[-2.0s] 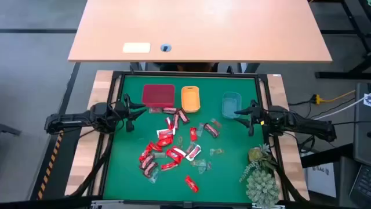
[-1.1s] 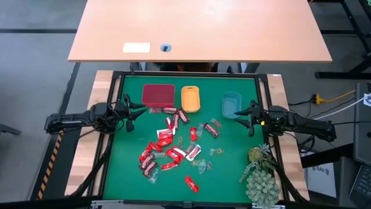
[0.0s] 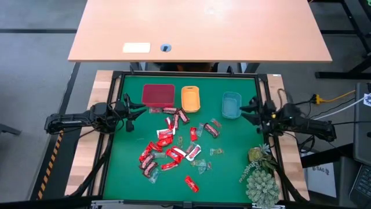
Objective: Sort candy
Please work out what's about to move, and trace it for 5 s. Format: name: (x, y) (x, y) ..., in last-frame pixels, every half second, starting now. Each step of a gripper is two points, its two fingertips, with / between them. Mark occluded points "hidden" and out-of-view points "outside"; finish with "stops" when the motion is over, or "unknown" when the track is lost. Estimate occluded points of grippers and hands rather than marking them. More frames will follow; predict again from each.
red candy in clear wrapper: (216, 123) (216, 123) (216, 123) (216, 123) hidden hidden hidden hidden hidden (224, 103) (225, 100)
robot's right gripper: (242, 113)/(241, 107) (236, 107)/(235, 101) (218, 114)/(219, 109) (212, 121)/(213, 116) (213, 124)/(213, 119) (213, 123)/(214, 119) (213, 122)/(213, 122) (211, 122)/(211, 122) (223, 120)/(223, 120) (230, 101)/(230, 101) (231, 98)/(231, 98)

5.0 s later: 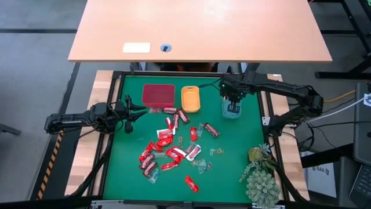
robot's left gripper: (146, 109)/(147, 112) (146, 109)/(146, 112) (144, 106)/(143, 109) (158, 113)/(158, 114) (164, 123)/(165, 124) (167, 126)/(169, 126) (170, 130)/(173, 130) (168, 126)/(171, 126) (168, 128)/(171, 128) (169, 127)/(169, 127) (175, 130)/(175, 130)
robot's right gripper: (231, 98)/(231, 98) (231, 100)/(231, 96) (229, 100)/(230, 95) (228, 99)/(229, 95) (226, 98)/(227, 94) stops

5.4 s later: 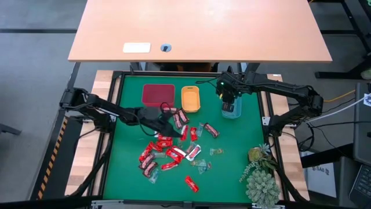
red KitKat bar: (184, 133) (186, 125) (185, 107) (180, 97) (175, 93) (171, 95) (168, 96) (168, 98) hidden hidden (168, 98)
robot's left gripper: (182, 137)/(182, 137) (183, 130)/(183, 130) (183, 112)/(183, 112) (179, 98)/(179, 98) (172, 96)/(172, 96) (168, 91)/(168, 91) (167, 92)/(169, 92) (173, 90)/(174, 90) (177, 97)/(178, 98) (179, 101)/(179, 102) (179, 102)/(180, 104)
robot's right gripper: (223, 99)/(224, 95) (223, 99)/(224, 95) (223, 99)/(224, 95) (223, 99)/(224, 95) (221, 104)/(222, 100) (218, 106)/(218, 102) (217, 106)/(218, 102) (216, 114)/(216, 111) (220, 131)/(220, 127) (218, 137)/(218, 133) (219, 135)/(219, 131)

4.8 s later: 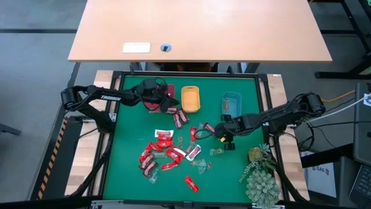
brown Snickers bar: (212, 130) (211, 129) (211, 129) (211, 130) (211, 130) (210, 131) hidden (200, 105) (195, 98) (194, 100) (194, 103)
robot's left gripper: (179, 103)/(180, 104) (179, 102)/(180, 103) (179, 102)/(180, 103) (179, 102)/(180, 103) (179, 102)/(180, 103) (179, 102)/(180, 103) (179, 102)/(180, 103) (179, 102)/(180, 103) (179, 102)/(180, 103) (180, 102)/(180, 104) (180, 113)/(179, 114)
robot's right gripper: (220, 137)/(219, 132) (218, 134)/(218, 130) (217, 135)/(217, 130) (216, 133)/(216, 133) (217, 134)/(217, 134) (215, 128)/(215, 128) (207, 119)/(207, 119) (200, 100)/(200, 100) (196, 91)/(196, 91) (195, 94)/(195, 93) (195, 95)/(195, 92)

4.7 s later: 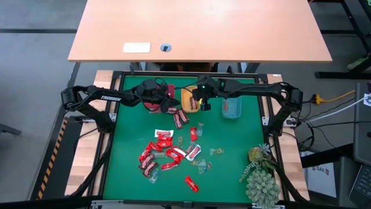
white and red candy bar: (164, 134) (164, 134) (164, 134) (164, 134) (164, 133) (166, 133) (167, 133) (168, 132) (169, 132) (170, 133) (174, 132)
robot's left gripper: (180, 102)/(180, 104) (177, 124)/(177, 126) (159, 144)/(160, 144) (152, 137)/(153, 138) (153, 132)/(155, 133) (155, 133)/(156, 134) (159, 129)/(160, 131) (160, 128)/(161, 129) (161, 129)/(162, 130) (164, 129)/(164, 129) (167, 128)/(167, 128)

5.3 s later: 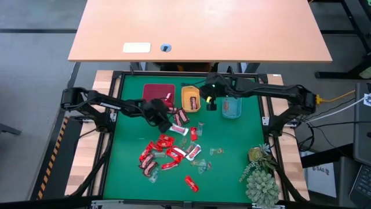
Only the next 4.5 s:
white and red candy bar: (179, 129) (179, 131) (177, 133) (177, 133) (177, 133) (177, 132) (177, 131) (181, 131) (190, 124) (195, 112)
robot's left gripper: (173, 125)/(173, 125) (184, 114)/(184, 114) (185, 116)/(185, 116) (178, 123)/(179, 127) (178, 127)/(178, 133) (176, 130)/(176, 136) (176, 130)/(176, 135) (178, 132)/(179, 136) (192, 129)/(193, 133) (192, 104)/(194, 107)
robot's right gripper: (200, 95)/(200, 92) (203, 110)/(203, 106) (206, 114)/(205, 111) stops

